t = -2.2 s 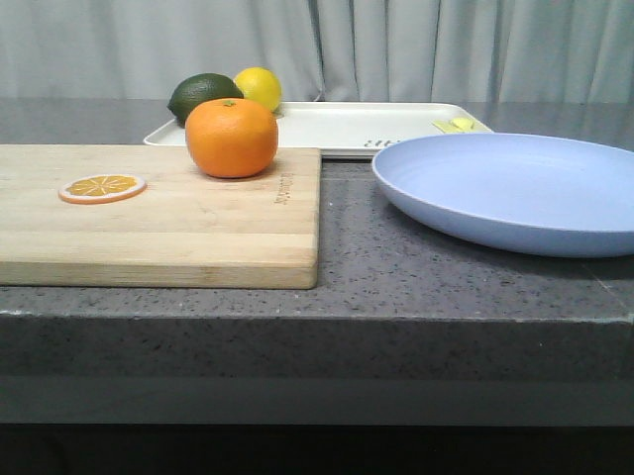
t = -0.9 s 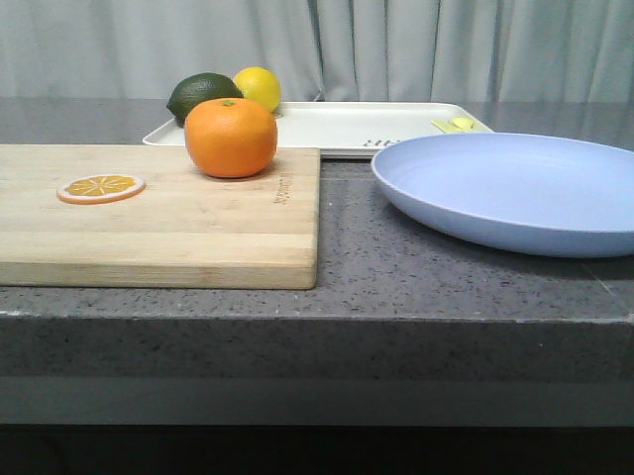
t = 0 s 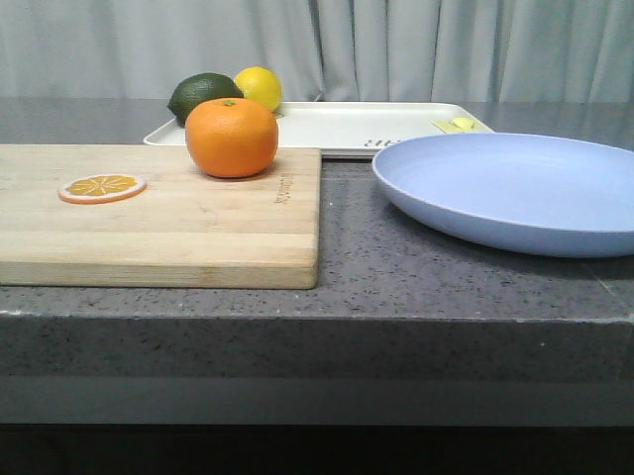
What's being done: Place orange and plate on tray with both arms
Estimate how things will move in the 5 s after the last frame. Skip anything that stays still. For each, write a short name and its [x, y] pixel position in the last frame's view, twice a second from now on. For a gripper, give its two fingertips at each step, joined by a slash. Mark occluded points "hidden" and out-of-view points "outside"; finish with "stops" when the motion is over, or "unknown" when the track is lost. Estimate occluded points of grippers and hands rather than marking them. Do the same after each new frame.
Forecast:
orange: [232, 138] [232, 138] [232, 138] [232, 138] [232, 138] [231, 137] [296, 93] [399, 101] [497, 162] stops
left gripper: outside outside outside outside [192, 91]/[288, 119] [199, 123]/[285, 153] [268, 88]/[355, 120] [369, 90]/[465, 124] [463, 142]/[568, 180] [463, 133]/[580, 173] outside

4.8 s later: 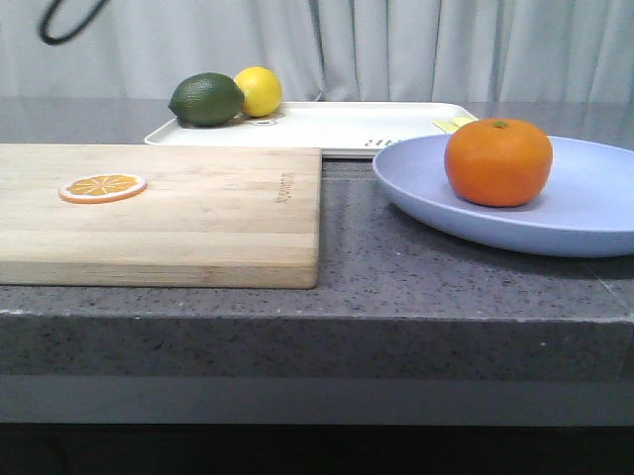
orange: [498, 162] [498, 162] [498, 162] [498, 162] [498, 162] [498, 162] [498, 162] [496, 162] [488, 161] [453, 131] [376, 58]
light blue plate: [541, 194] [541, 194] [541, 194] [541, 194] [541, 194] [541, 194] [541, 194] [539, 193] [531, 191] [492, 159] [405, 83]

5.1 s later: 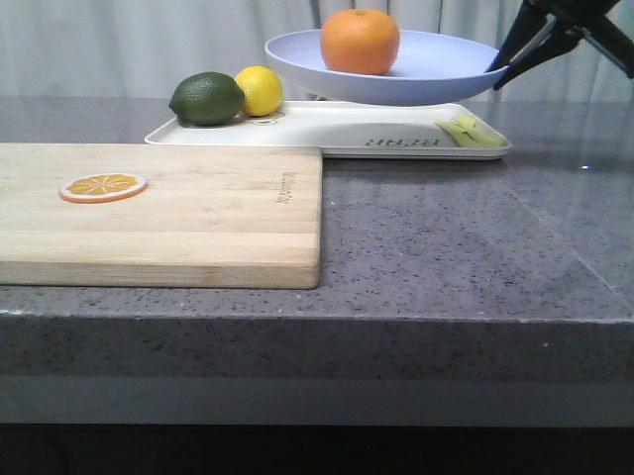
orange: [360, 43] [341, 85] [338, 100] stops
light blue plate: [386, 67] [364, 102] [359, 116] stops
right gripper: [486, 73]/[494, 89] [450, 101]/[457, 115] [442, 114]/[449, 129] [440, 114]/[446, 131] outside outside outside outside outside outside outside

